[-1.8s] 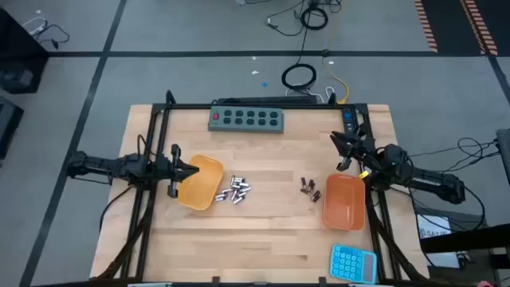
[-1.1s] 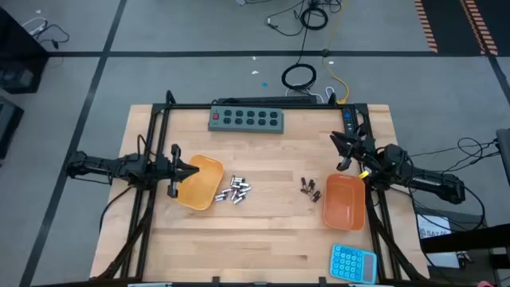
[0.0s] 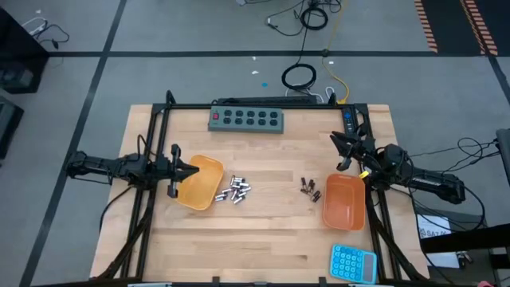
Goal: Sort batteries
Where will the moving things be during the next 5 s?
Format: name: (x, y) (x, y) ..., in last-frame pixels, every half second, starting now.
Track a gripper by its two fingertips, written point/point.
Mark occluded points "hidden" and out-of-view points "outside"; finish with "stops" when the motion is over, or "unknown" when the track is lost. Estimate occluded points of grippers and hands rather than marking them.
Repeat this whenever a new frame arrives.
robot's left gripper: (199, 169)/(199, 171) (199, 169)/(199, 171) (199, 169)/(199, 171) (199, 169)/(199, 171) (199, 169)/(199, 171) (198, 159)/(198, 160) (197, 153)/(197, 155) (195, 153)/(195, 154) (199, 151)/(199, 152) stops
robot's right gripper: (330, 135)/(332, 133) (330, 135)/(332, 133) (331, 135)/(332, 132) (331, 135)/(332, 133) (325, 143)/(326, 141) (320, 145)/(321, 143) (321, 143)/(322, 141) (316, 143)/(318, 141) (293, 165)/(295, 160) (296, 180)/(299, 175) (300, 184)/(304, 180)

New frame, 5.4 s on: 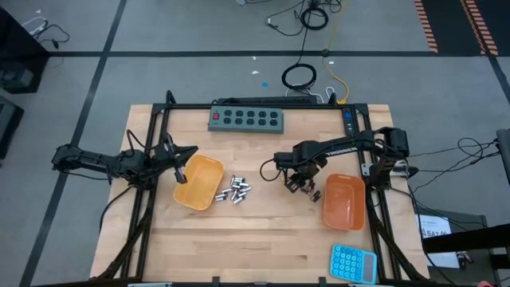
orange tray: (344, 202) (344, 202) (344, 202) (344, 202) (344, 202) (342, 201) (330, 195) stops
robot's left gripper: (198, 147)/(199, 148) (198, 147)/(199, 148) (198, 147)/(199, 148) (199, 149)/(200, 150) (200, 150)/(201, 152) (200, 151)/(201, 152) (200, 151)/(201, 152) (200, 151)/(201, 152) (201, 153)/(202, 154) (202, 154)/(202, 156) (202, 158)/(203, 159)
robot's right gripper: (300, 184)/(307, 178) (300, 183)/(305, 179) (301, 180)/(301, 179) (314, 181)/(315, 180) (333, 201)/(335, 199) (327, 195)/(333, 190) (316, 183)/(321, 178) (295, 169)/(301, 164) (265, 174)/(269, 168) (264, 172)/(268, 166) (281, 183)/(287, 177)

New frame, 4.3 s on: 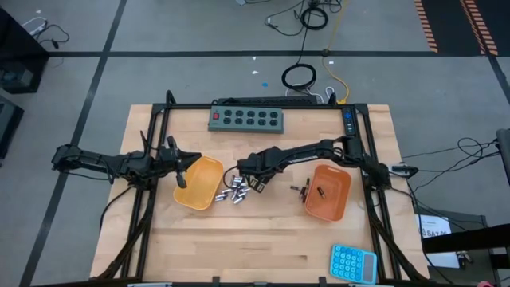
robot's left gripper: (202, 154)/(202, 155) (202, 155)/(202, 156) (203, 160)/(203, 161) (202, 159)/(203, 160) (202, 156)/(202, 158) (202, 156)/(202, 158) (202, 156)/(202, 158) (202, 157)/(202, 158) (201, 153)/(203, 160) (203, 156)/(205, 162) (209, 157)/(211, 164)
robot's right gripper: (264, 174)/(268, 168) (280, 180)/(285, 174) (285, 181)/(291, 176) (290, 184)/(296, 179) (293, 181)/(290, 175) (295, 181)/(291, 176) (294, 180)/(294, 179) (311, 174)/(311, 173) (331, 194)/(331, 192) (332, 196)/(334, 191) (313, 174)/(315, 169)

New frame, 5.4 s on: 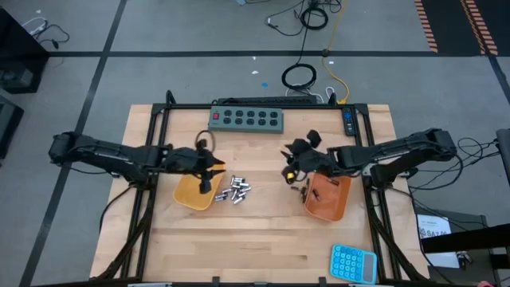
robot's left gripper: (226, 163)/(226, 170) (234, 185)/(234, 190) (240, 197)/(239, 203) (240, 196)/(241, 206) (239, 196)/(240, 204) (239, 200)/(240, 203) (241, 200)/(241, 203) (241, 199)/(241, 201) (238, 190)/(238, 192) (222, 185)/(223, 188) (195, 179)/(199, 188)
robot's right gripper: (281, 151)/(284, 146) (261, 161)/(264, 157) (266, 154)/(269, 150) (274, 149)/(276, 144) (276, 141)/(279, 137) (286, 138)/(289, 134) (280, 143)/(282, 138) (278, 145)/(281, 140) (279, 145)/(281, 140) (272, 152)/(274, 148) (269, 161)/(270, 156)

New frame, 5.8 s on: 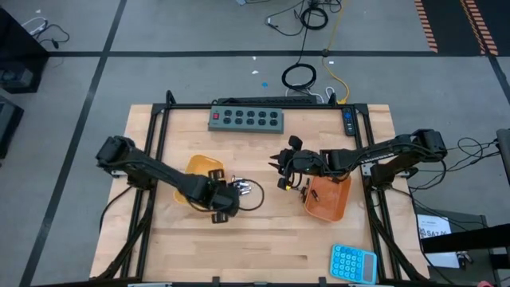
robot's left gripper: (227, 190)/(228, 199) (230, 184)/(230, 192) (217, 186)/(218, 193) (214, 168)/(214, 175) (219, 182)/(220, 189) (219, 191)/(220, 199) (224, 192)/(225, 199) (227, 188)/(227, 195) (232, 173)/(234, 179) (232, 188)/(233, 194) (231, 195)/(232, 202)
robot's right gripper: (268, 162)/(270, 158) (269, 163)/(270, 158) (270, 160)/(271, 155) (266, 165)/(267, 160) (266, 164)/(267, 159) (265, 164)/(268, 159) (265, 163)/(267, 158) (278, 158)/(280, 153) (282, 154)/(284, 149) (283, 150)/(286, 145) (283, 149)/(286, 144)

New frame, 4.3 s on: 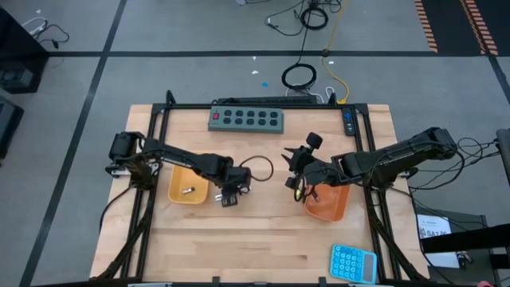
robot's left gripper: (233, 181)/(233, 188) (231, 194)/(232, 201) (231, 193)/(232, 200) (231, 193)/(232, 200) (241, 172)/(241, 179) (244, 165)/(243, 172) (244, 165)/(243, 171) (240, 166)/(240, 173) (239, 168)/(239, 169) (240, 164)/(241, 165) (216, 169)/(216, 170)

